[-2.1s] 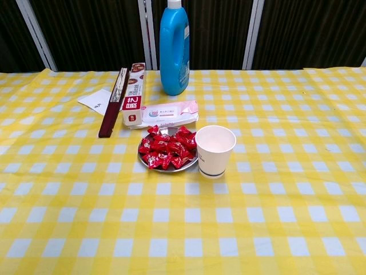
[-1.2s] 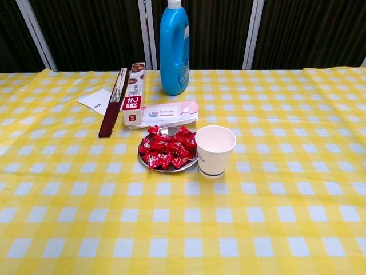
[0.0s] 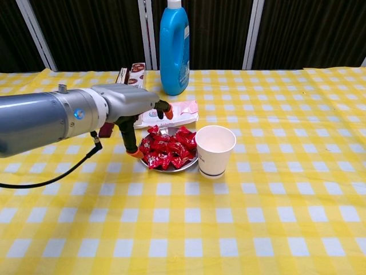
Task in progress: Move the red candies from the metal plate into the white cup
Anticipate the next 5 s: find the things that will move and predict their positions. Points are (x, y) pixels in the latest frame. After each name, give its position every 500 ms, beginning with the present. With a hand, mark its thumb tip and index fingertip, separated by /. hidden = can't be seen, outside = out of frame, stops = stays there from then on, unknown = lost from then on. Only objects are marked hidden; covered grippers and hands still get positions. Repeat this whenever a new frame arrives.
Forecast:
red wrapped candy: (179, 160) (179, 160) (183, 156) (181, 178) stops
red wrapped candy: (152, 160) (155, 160) (150, 152) (150, 145) (155, 124) (186, 121) (208, 136) (210, 146) hidden hidden hidden
red wrapped candy: (164, 160) (165, 160) (166, 154) (166, 136) (173, 109) (205, 103) (225, 118) (224, 131) (218, 136) (216, 149) (216, 152)
red wrapped candy: (160, 146) (160, 146) (162, 142) (163, 126) (170, 98) (202, 91) (222, 106) (222, 119) (217, 119) hidden hidden
red wrapped candy: (173, 148) (173, 148) (172, 147) (172, 155) (168, 157) stops
five-fingered robot hand: (142, 156)/(170, 117) (153, 164)/(176, 130) (160, 162)/(173, 139) (165, 146)/(171, 136) (173, 118)/(179, 111) (205, 112)/(210, 105) (225, 127)/(229, 119) (223, 139)/(228, 131) (218, 139)/(223, 130) (216, 140)/(225, 127) (197, 136)/(214, 108)

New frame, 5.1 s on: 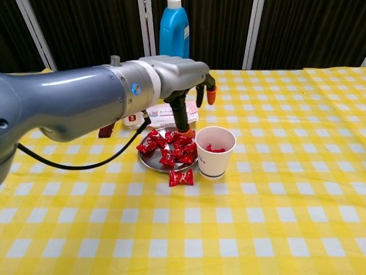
red wrapped candy: (178, 138) (178, 138) (178, 141) (172, 147) (165, 132) (185, 111) (208, 137) (216, 151) stops
red wrapped candy: (167, 158) (167, 158) (169, 157) (173, 161) (172, 165) stops
five-fingered robot hand: (193, 135)/(211, 104) (160, 149)/(181, 114) (164, 158)/(179, 130) (167, 158)/(175, 143) (164, 139)/(168, 129) (183, 119)/(186, 109) (207, 135)/(215, 119) (207, 133)/(220, 111) (175, 137)/(190, 113) (160, 152)/(174, 130) (164, 165)/(177, 144)

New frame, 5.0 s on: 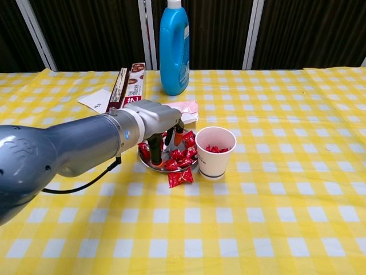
red wrapped candy: (172, 165) (178, 164) (174, 148) (185, 125) (209, 127) (213, 145) stops
red wrapped candy: (178, 155) (180, 154) (169, 135) (179, 111) (206, 113) (218, 136) (222, 144) stops
red wrapped candy: (188, 139) (190, 141) (188, 139) (187, 139) (187, 139) (187, 139) (187, 139) (187, 139) (188, 140) (186, 145) (178, 144)
red wrapped candy: (191, 151) (192, 152) (191, 152) (190, 152) (190, 152) (190, 152) (190, 152) (190, 152) (190, 152) (185, 152) (176, 147)
five-fingered robot hand: (164, 165)/(177, 144) (174, 169)/(184, 151) (168, 151)/(172, 137) (179, 128)/(183, 114) (203, 128)/(208, 114) (213, 137)/(219, 121) (201, 133)/(212, 110) (172, 147)/(189, 119) (175, 163)/(191, 138) (178, 163)/(189, 144) (176, 153)/(178, 142)

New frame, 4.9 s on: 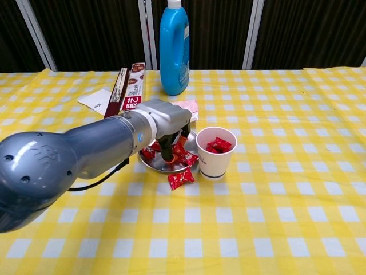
red wrapped candy: (181, 179) (181, 179) (181, 179) (181, 179) (181, 179) (181, 179) (181, 179) (179, 179) (172, 180) (169, 179) (169, 180)
red wrapped candy: (178, 149) (174, 126) (207, 114) (227, 140) stops
red wrapped candy: (177, 152) (171, 128) (200, 117) (207, 143) stops
five-fingered robot hand: (176, 158)/(179, 147) (173, 135)/(175, 123) (205, 122)/(208, 109) (217, 139)/(227, 121) (199, 129)/(217, 104) (145, 148)/(172, 128) (148, 169)/(176, 155) (166, 183)/(192, 171) (168, 190)/(187, 184) (162, 188)/(187, 169) (156, 188)/(180, 166)

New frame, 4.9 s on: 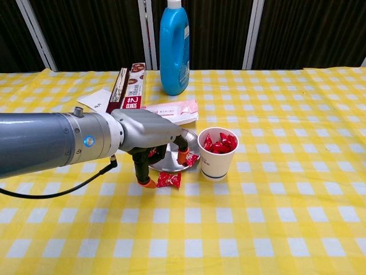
red wrapped candy: (169, 179) (166, 180) (163, 181) (161, 180) (162, 179) (171, 164) (197, 131) (219, 140) stops
five-fingered robot hand: (156, 186)/(181, 163) (157, 196)/(178, 176) (154, 197)/(170, 181) (156, 189)/(168, 180) (159, 183)/(166, 177) (169, 168)/(176, 162) (194, 135)/(201, 128) (215, 139)/(221, 132) (219, 136)/(233, 117) (163, 107)/(182, 62) outside

